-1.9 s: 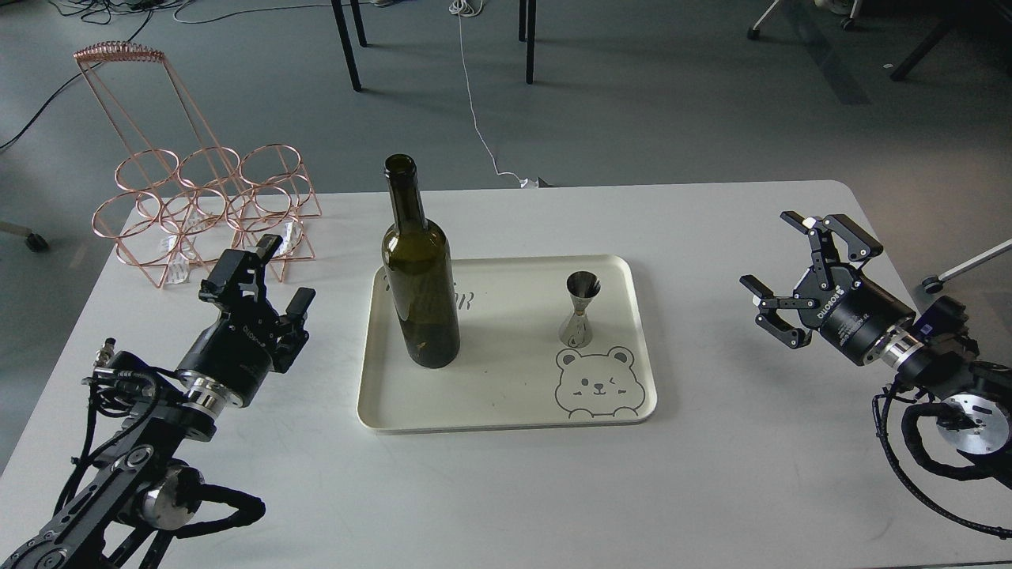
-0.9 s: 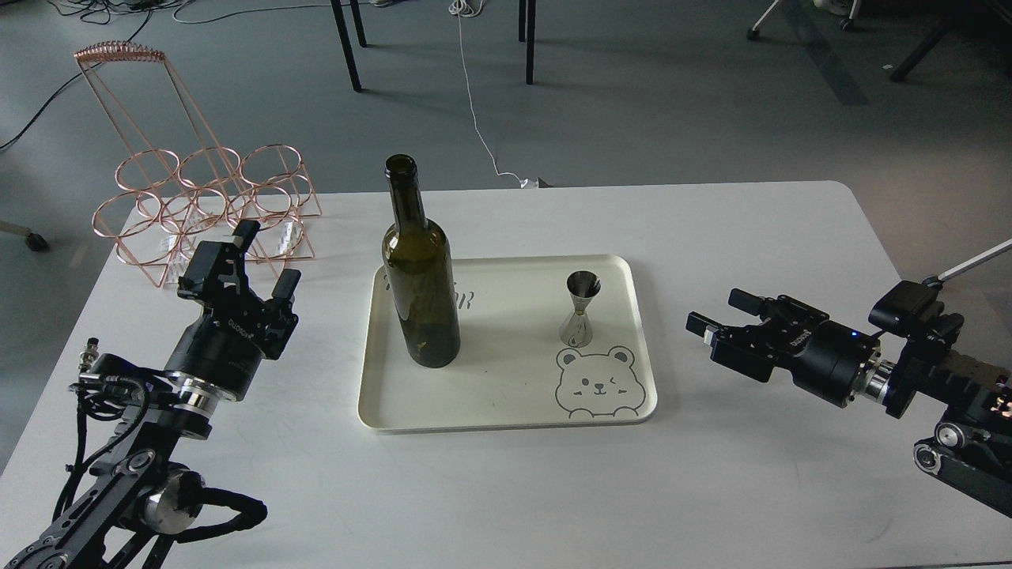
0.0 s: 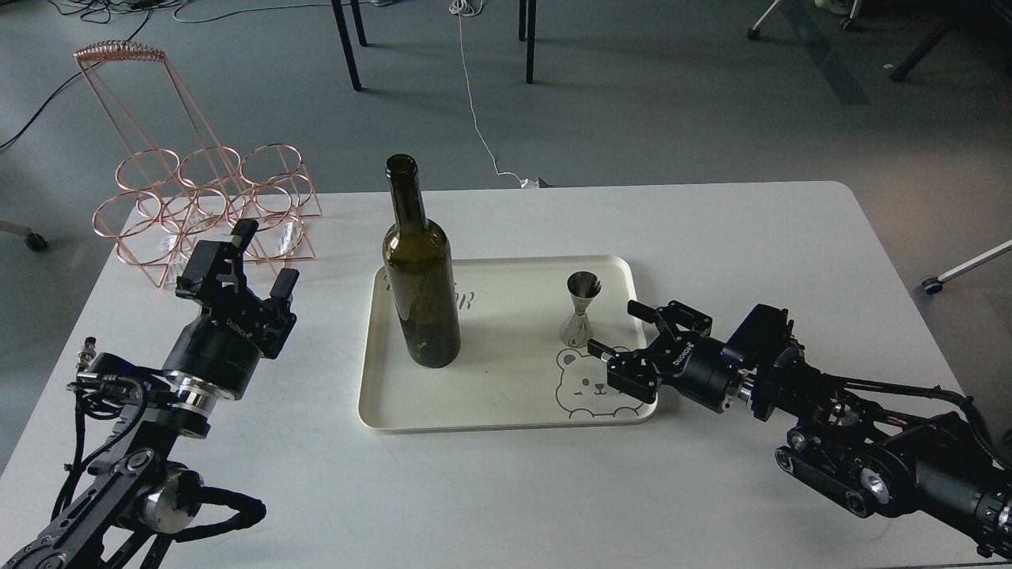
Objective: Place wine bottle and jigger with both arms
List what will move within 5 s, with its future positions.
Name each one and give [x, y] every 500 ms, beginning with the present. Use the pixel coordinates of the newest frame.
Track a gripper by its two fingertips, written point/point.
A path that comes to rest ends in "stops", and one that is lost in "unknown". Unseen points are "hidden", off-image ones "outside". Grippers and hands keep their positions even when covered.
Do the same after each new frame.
steel jigger: [580, 310] [580, 310] [579, 308] [649, 237] [744, 239] [804, 260] [795, 286] [791, 294] stops
robot's left gripper: [253, 224]/[295, 270] [254, 221]/[296, 266] [252, 220]/[295, 266] [251, 216]/[294, 262] [253, 216]/[297, 262] [254, 216]/[298, 261] [254, 216]/[298, 261] [254, 215]/[298, 261] [254, 215]/[298, 261] [252, 208]/[296, 254] [257, 204]/[267, 236]
robot's right gripper: [590, 345]/[626, 311] [567, 315]/[584, 299] [564, 311]/[574, 301] [623, 226]/[635, 220] [765, 232]/[778, 230] [792, 253]/[806, 253] [779, 284]/[794, 283] [763, 292]/[810, 288] [814, 337]/[864, 330] [790, 213]/[803, 246] [767, 116]/[733, 176]

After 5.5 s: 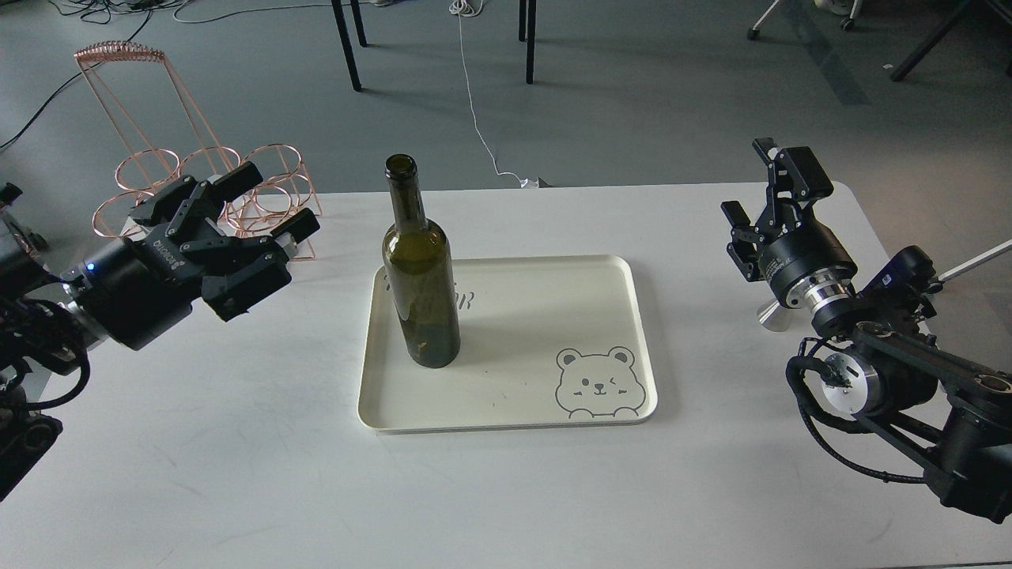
dark green wine bottle: [419, 273] [419, 273] [419, 273] [419, 273] [427, 277] [429, 268] [286, 121] [222, 92] [227, 95] stops
robot's left gripper: [313, 225]/[263, 186] [388, 237]/[342, 182] [420, 228]/[376, 176] [448, 227]/[404, 178] [453, 211]/[433, 189] [447, 190]/[441, 183] outside outside outside outside outside

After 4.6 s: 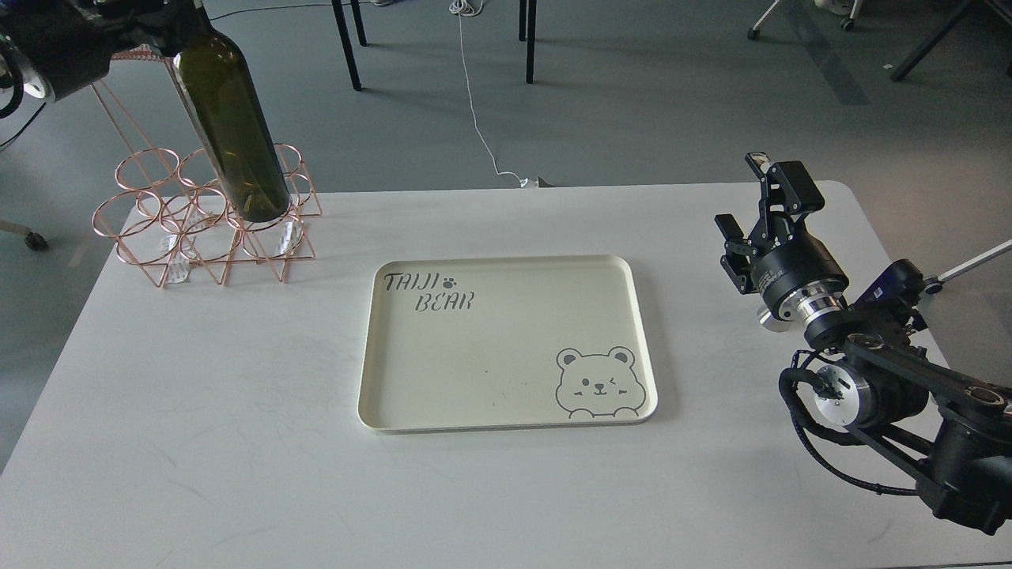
dark green wine bottle: [221, 101] [228, 103] [223, 106] [222, 113] [227, 122] [234, 134] [240, 148] [246, 162] [250, 170] [247, 165] [250, 176]
robot's left gripper: outside outside outside [207, 1]/outside [221, 20]/[210, 16] [228, 30]/[213, 24] [243, 54]/[229, 49] [247, 72]/[230, 66] [254, 85]/[227, 76] [257, 80]/[209, 65] [249, 89]/[238, 85]

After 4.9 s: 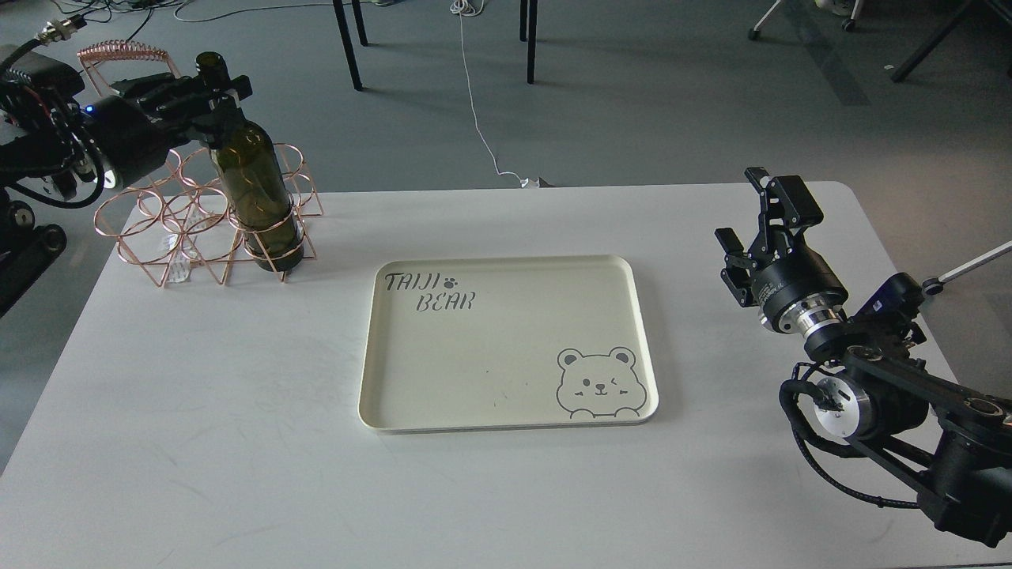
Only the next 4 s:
robot's left gripper: [248, 88]/[239, 85] [238, 92]/[209, 83] [237, 88]/[185, 72] outside outside [327, 50]/[369, 112] [296, 100]/[348, 157] [276, 99]/[335, 157] unknown
robot's right gripper: [754, 171]/[724, 227] [754, 171]/[724, 227] [756, 168]/[725, 224] [764, 160]/[731, 216] [750, 142]/[711, 198] [765, 125]/[723, 182] [780, 125]/[733, 182] [782, 120]/[735, 177] unknown

